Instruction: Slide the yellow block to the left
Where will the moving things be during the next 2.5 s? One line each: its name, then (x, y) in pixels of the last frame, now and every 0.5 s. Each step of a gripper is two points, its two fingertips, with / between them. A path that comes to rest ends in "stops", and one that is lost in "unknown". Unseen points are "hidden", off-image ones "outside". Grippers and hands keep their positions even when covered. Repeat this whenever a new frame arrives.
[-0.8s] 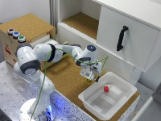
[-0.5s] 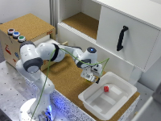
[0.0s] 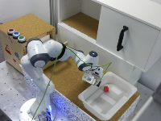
gripper: (93, 78)/(92, 78) (92, 77)/(92, 77) (88, 77)/(88, 77) (86, 75)/(86, 75) (82, 74)/(82, 74) (79, 71)/(79, 71)

